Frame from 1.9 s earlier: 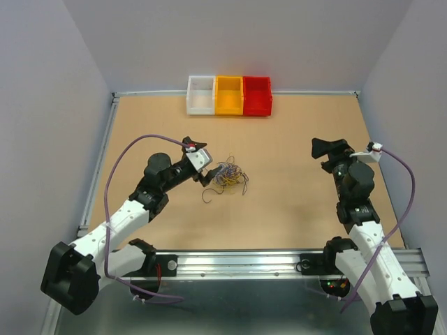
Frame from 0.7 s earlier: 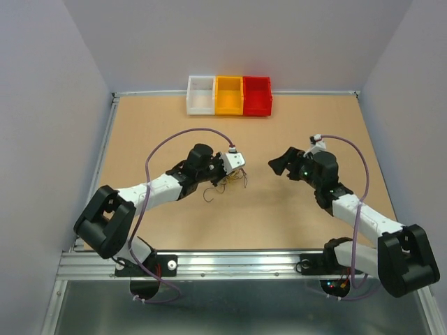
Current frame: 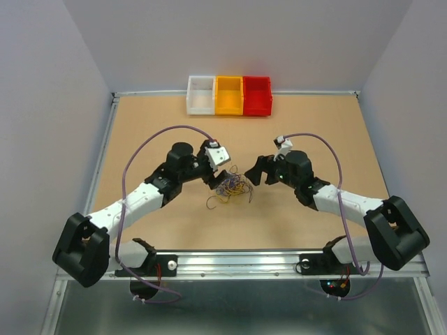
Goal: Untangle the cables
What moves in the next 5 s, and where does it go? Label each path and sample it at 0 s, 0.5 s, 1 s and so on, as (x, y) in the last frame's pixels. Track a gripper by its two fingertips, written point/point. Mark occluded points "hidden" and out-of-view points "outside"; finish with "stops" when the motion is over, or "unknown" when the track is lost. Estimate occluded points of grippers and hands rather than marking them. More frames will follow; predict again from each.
tangled cable bundle: (233, 186) (232, 188) (236, 188) (236, 188) (236, 188) (237, 186) (261, 172) (282, 160) (276, 168) (275, 168) (272, 169)
blue cable: (228, 183) (224, 184) (226, 184) (226, 185) (227, 186) (229, 182) (244, 161) (234, 134) (209, 149) (218, 141) (221, 131)
blue cable: (233, 184) (229, 185) (230, 186) (230, 186) (230, 186) (232, 185) (256, 170) (278, 156) (266, 169) hidden (257, 170)
robot's left gripper: (220, 156)/(230, 175) (197, 143)/(211, 158) (190, 156)/(203, 172) (195, 166)/(203, 182) (203, 162)/(209, 178) (208, 173)/(208, 173) (187, 139)/(187, 139) (170, 109)/(170, 109) (173, 88)/(173, 88) (189, 82)/(189, 82) (184, 70)/(184, 70)
robot's right gripper: (244, 174)/(260, 169) (227, 176)/(245, 169) (233, 183)/(244, 180) (233, 185)/(243, 181) (232, 186)/(241, 182) (236, 181)/(238, 181) (261, 166)/(261, 166) (287, 152)/(288, 152) (293, 150)/(308, 157) (240, 181)/(251, 167) (224, 163)/(237, 151)

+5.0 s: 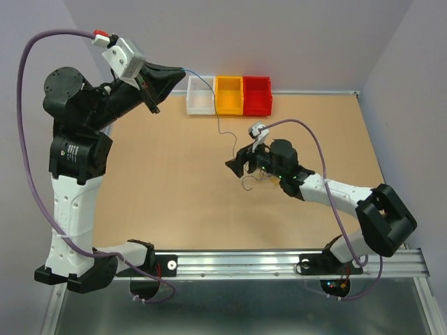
blue cable: (221, 131) (224, 121) (224, 113) (226, 118) (233, 129) (237, 149) (237, 166) (236, 173) (234, 174) (233, 177) (233, 168)
robot's left gripper: (184, 70)/(184, 70) (195, 82)/(195, 82) (202, 107)/(202, 107) (205, 112)/(205, 112) (219, 121)/(219, 121) (221, 142)/(221, 142) (223, 162)/(223, 162) (223, 167)/(223, 167) (221, 169)/(221, 169) (223, 167)/(223, 167) (203, 140)/(211, 155)
robot's right gripper: (224, 163)/(237, 151) (221, 131)/(221, 131) (241, 85)/(241, 85) (220, 117)/(220, 117) (223, 116)/(223, 116) (233, 140)/(233, 140) (228, 160)/(228, 160) (223, 166)/(224, 164) (220, 168)/(222, 165) (218, 173)/(219, 171) (223, 164)/(223, 164)

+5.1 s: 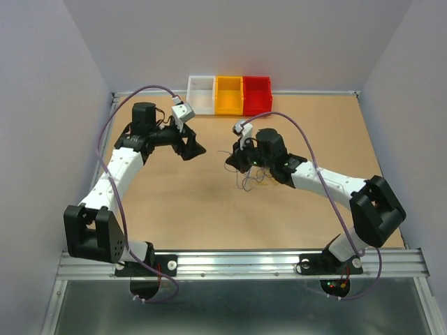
blue cable: (233, 167) (254, 105) (252, 107) (253, 117) (254, 126) (255, 126) (253, 127) (249, 133) (266, 129) stops
joined white, yellow and red bins: (229, 96) (229, 96) (228, 98) (230, 105) (230, 112) (230, 112) (228, 116) (220, 130) (238, 135) stops
robot's left gripper: (197, 135)/(207, 151) (183, 122)/(199, 135) (180, 120)/(198, 132) (180, 120)/(198, 132) (182, 126)/(200, 135) (198, 96)/(215, 103) (212, 118)/(216, 120) (199, 136)/(204, 137) (218, 136)/(233, 141) (209, 127)/(224, 131) (206, 125)/(221, 130)
robot's right gripper: (226, 160)/(226, 160) (252, 93)/(252, 93) (254, 100)/(254, 100) (251, 115)/(251, 115) (254, 129)/(254, 129) (255, 119)/(255, 119) (257, 119)/(257, 119) (247, 122)/(247, 122) (255, 119)/(255, 119) (257, 127)/(257, 127) (252, 121)/(262, 121)

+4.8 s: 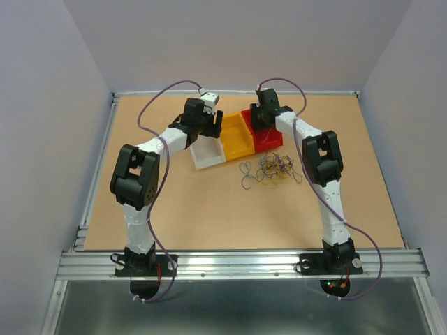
tangled cable bundle: (272, 169) (272, 169) (272, 169) (270, 170) (262, 168) (258, 165) (258, 163) (256, 164) (258, 167) (261, 169) (262, 189)
blue cable: (255, 170) (255, 170) (255, 170) (255, 171) (253, 173) (251, 172) (250, 171) (250, 172) (251, 174) (253, 176) (251, 187)
robot's left gripper: (207, 125)/(221, 130) (205, 118)/(220, 124) (213, 123)/(229, 134) (219, 146)/(230, 161) (229, 153)/(239, 171) (233, 157)/(241, 175) (234, 164)/(239, 183) (239, 162)/(242, 180) (242, 169)/(244, 185) (240, 180)/(240, 180) (239, 181)/(239, 181)
robot's right gripper: (252, 127)/(259, 126) (254, 109)/(268, 109) (261, 153)/(279, 152) (265, 168)/(272, 168) (259, 162)/(259, 162) (257, 163)/(257, 163) (257, 160)/(257, 160) (253, 163)/(253, 163) (253, 163)/(253, 163) (256, 163)/(256, 163) (272, 174)/(291, 167)

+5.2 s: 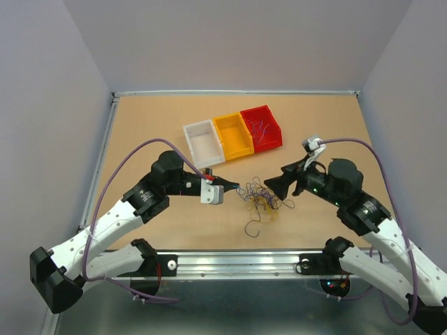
tangled cable bundle: (263, 199) (253, 205) (235, 208) (232, 211) (229, 218) (227, 220) stops
blue cable: (250, 193) (243, 174) (230, 140) (192, 128) (241, 122) (237, 152) (239, 159) (246, 157) (253, 152) (259, 137) (255, 132)
robot's left gripper: (239, 186)/(239, 186) (244, 149)/(244, 149) (206, 75)/(206, 75) (171, 77)/(171, 77) (229, 105)/(229, 105) (240, 134)/(240, 134) (245, 145)/(245, 145) (241, 135)/(241, 135) (235, 133)/(243, 142) (219, 120)/(231, 130) (218, 119)/(231, 129)
robot's right gripper: (263, 182)/(278, 170) (233, 187)/(239, 174) (234, 187)/(236, 185) (241, 181)/(251, 175) (235, 192)/(249, 184) (239, 174)/(257, 163) (229, 165)/(229, 165) (241, 164)/(241, 164) (252, 146)/(252, 146) (254, 126)/(254, 126) (260, 112)/(260, 112)

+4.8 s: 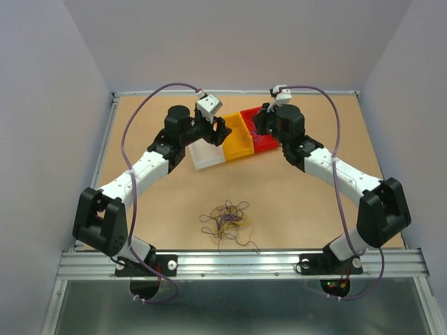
tangled cable bundle: (227, 221) (227, 221) (227, 221) (227, 221) (227, 221) (227, 221) (227, 221) (227, 221) (227, 219) (236, 210) (248, 211)
robot's left gripper: (219, 119)/(231, 130) (218, 119)/(231, 130) (217, 119)/(230, 129) (217, 119)/(230, 129) (220, 122)/(232, 135) (234, 157)/(237, 175) (237, 185)/(236, 200) (233, 188)/(230, 203) (228, 202)/(227, 206) (237, 185)/(237, 185) (262, 158)/(262, 158)
robot's right gripper: (254, 116)/(254, 116) (262, 115)/(262, 115) (254, 136)/(254, 136) (257, 134)/(259, 134) (258, 126)/(273, 127) (246, 168)/(260, 164) (254, 156)/(269, 154) (255, 154)/(270, 152) (254, 154)/(270, 152) (250, 164)/(262, 159) (241, 182)/(244, 170)

